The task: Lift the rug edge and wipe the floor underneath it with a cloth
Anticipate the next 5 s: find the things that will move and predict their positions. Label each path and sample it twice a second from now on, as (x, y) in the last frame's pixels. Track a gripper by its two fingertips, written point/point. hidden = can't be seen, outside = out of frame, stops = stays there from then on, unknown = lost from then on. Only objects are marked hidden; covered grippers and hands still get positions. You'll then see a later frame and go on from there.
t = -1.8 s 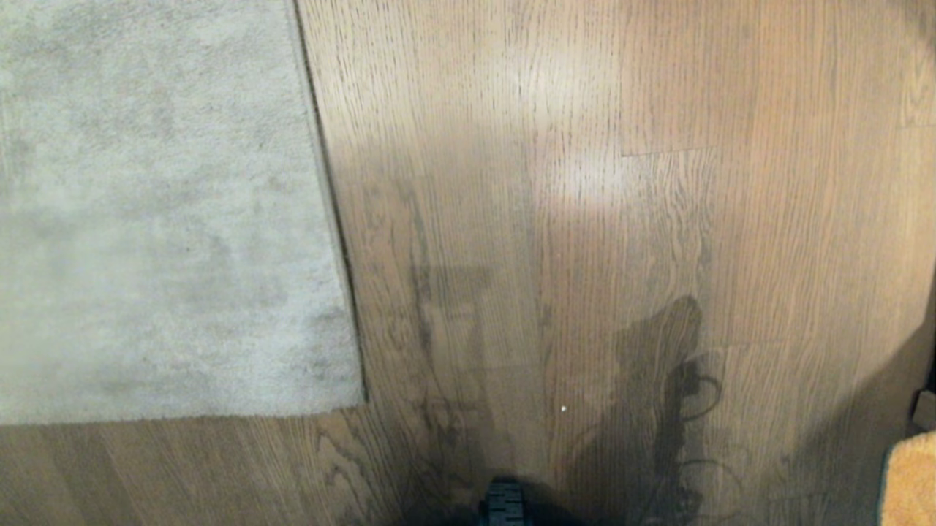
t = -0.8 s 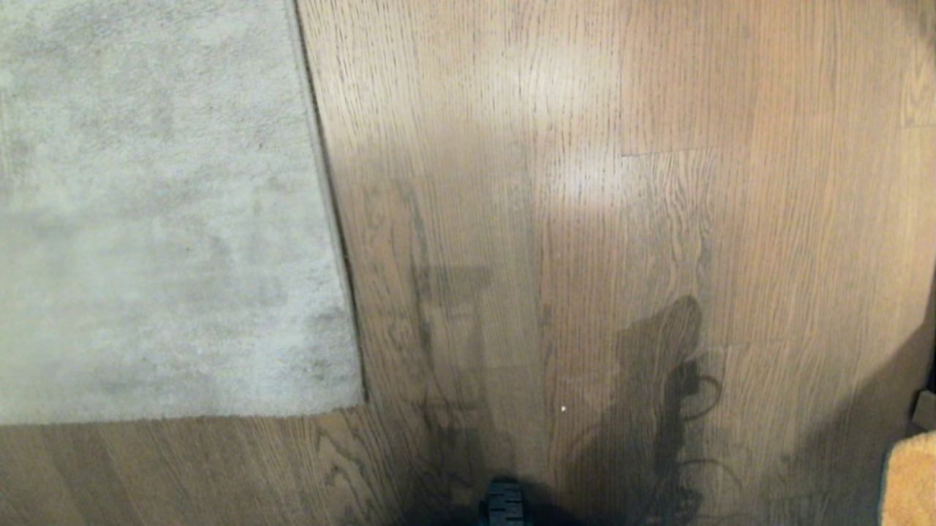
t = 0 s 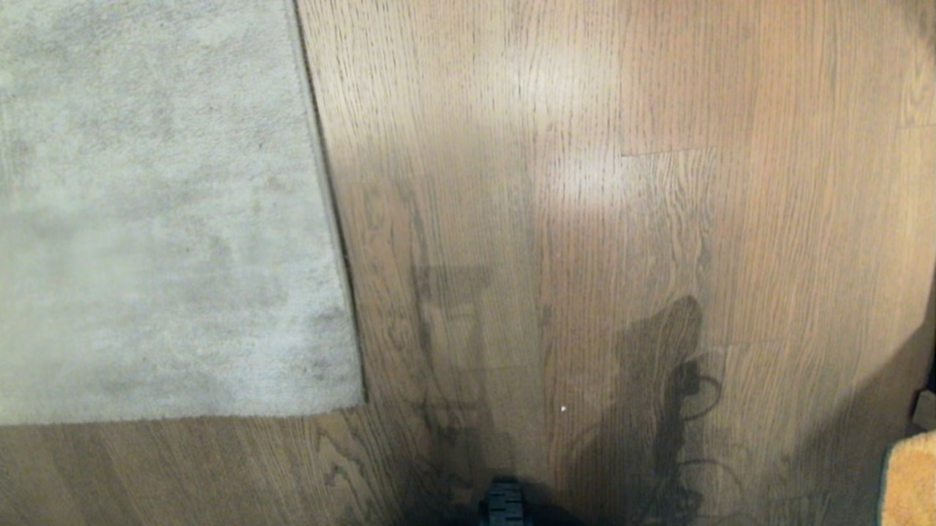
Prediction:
robot's left gripper: outside outside outside (228, 454)/(230, 454) (275, 410)/(298, 420) (284, 384)/(340, 403) (289, 359)/(359, 377) (285, 358)/(358, 377) (277, 359)/(352, 378) (269, 355)/(345, 372) (293, 338)/(363, 351)

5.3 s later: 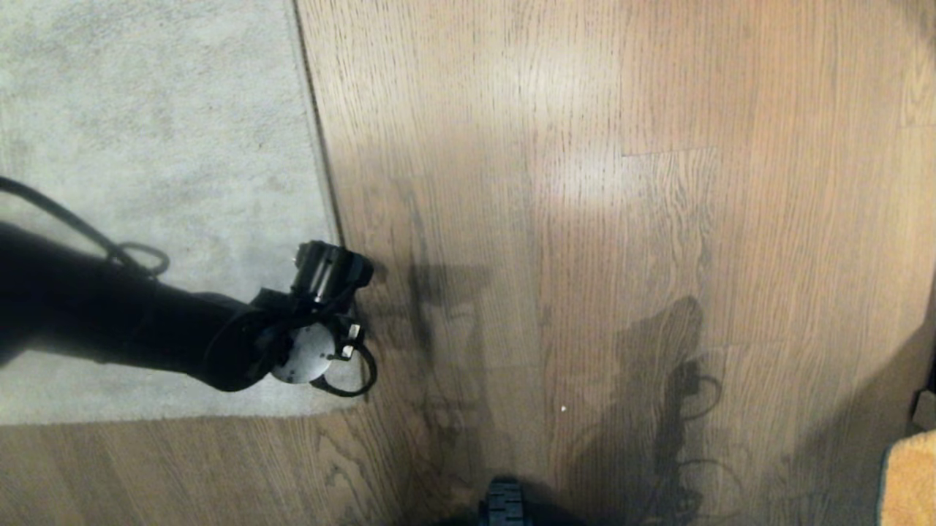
robot's left gripper: (295, 329)/(364, 342) (296, 328)/(364, 341) (307, 321)/(374, 334) (305, 321)/(372, 334) (280, 320)/(350, 332) (249, 309)/(324, 321) (238, 285)/(316, 295) (242, 256)/(321, 267) (245, 295)/(323, 308) (232, 352)/(313, 367) (227, 376)/(309, 386)

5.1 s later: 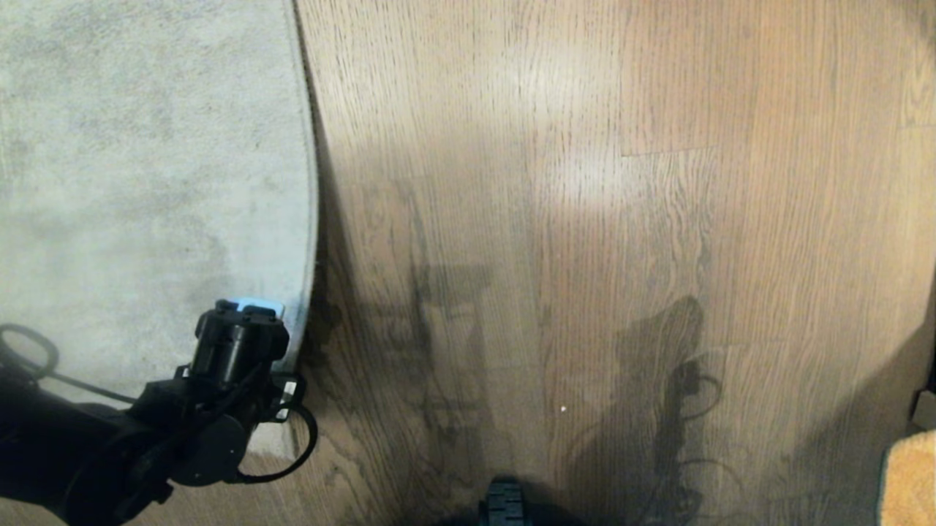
light grey rug: (152, 216) (152, 215) (152, 213) (152, 211) (150, 208) (149, 205) (147, 201) (146, 199) (144, 195) (142, 190) (140, 187)
robot's left gripper: (228, 377)/(310, 387) (250, 376)/(296, 382) (289, 373)/(295, 374) (294, 369)/(300, 371) (281, 379)/(287, 381) (277, 367)/(283, 369) (253, 351)/(258, 354) (225, 325)/(229, 329) (208, 283)/(212, 288) (189, 267)/(193, 272) (158, 261)/(164, 265)

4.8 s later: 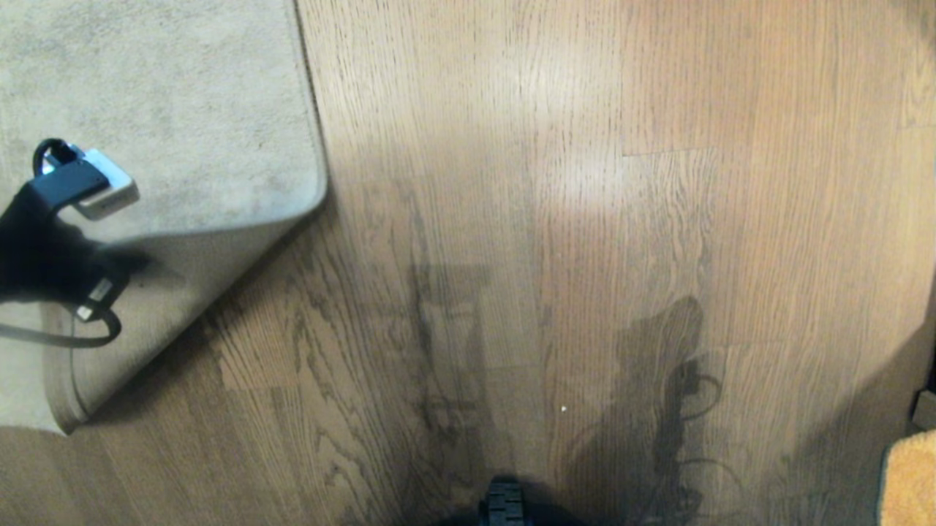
light grey rug: (140, 187) (139, 188) (139, 190) (140, 192) (148, 195) (161, 199) (171, 207) (177, 210) (182, 212) stops
robot's left gripper: (167, 261)/(173, 265) (151, 267)/(157, 271) (152, 276)/(158, 280) (151, 283)/(157, 287) (148, 287)/(154, 290) (147, 290)/(153, 294) (148, 293)/(154, 297) (147, 295)/(153, 299) (148, 303)/(154, 307) (173, 302)/(179, 306) (176, 307)/(182, 310)

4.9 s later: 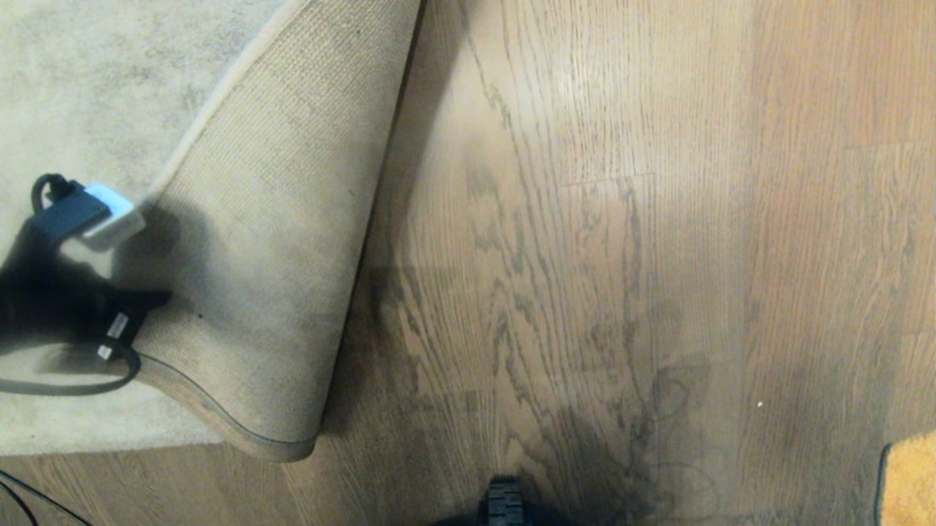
orange cleaning cloth: (914, 488) (914, 488) (914, 488) (896, 441) (723, 342) (514, 378) (413, 395) (394, 393) (414, 379) (441, 356) (473, 343)
robot's left gripper: (176, 306)/(182, 310) (184, 308)/(190, 312) (184, 310)/(189, 313) (194, 310)/(200, 314) (202, 311)/(207, 315) (210, 311)/(215, 315) stops
robot's right gripper: outside outside outside outside (731, 328)/(736, 325) (525, 377)/(530, 373) (409, 401)/(415, 397) (390, 409)/(396, 406) (419, 389)/(425, 386) (455, 361)/(459, 359) (480, 350)/(485, 348)

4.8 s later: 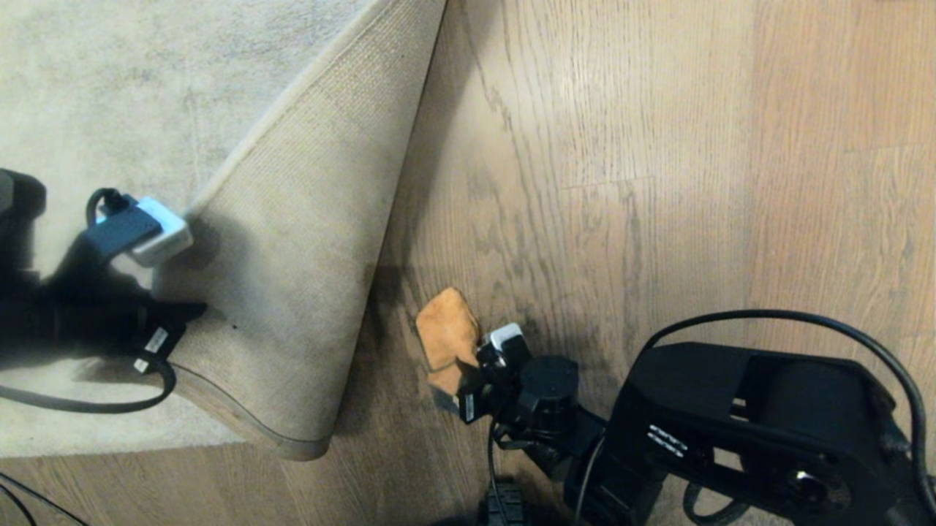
orange cleaning cloth: (450, 348) (507, 337) (563, 326) (495, 350) (424, 379) (392, 409) (410, 412) (464, 389) (549, 363) (573, 349) (491, 369)
robot's left gripper: (212, 317)/(217, 321) (214, 316)/(220, 320) (217, 320)/(223, 324) (218, 321)/(223, 325) (221, 328)/(227, 333) stops
robot's right gripper: (464, 355)/(469, 352) (517, 340)/(522, 338) (579, 334)/(584, 332) (528, 343)/(534, 340) (432, 394)/(438, 389) (382, 434)/(388, 429) (411, 432)/(417, 428) (473, 403)/(478, 400) (562, 377)/(567, 375) (607, 359)/(613, 357) (486, 372)/(492, 369)

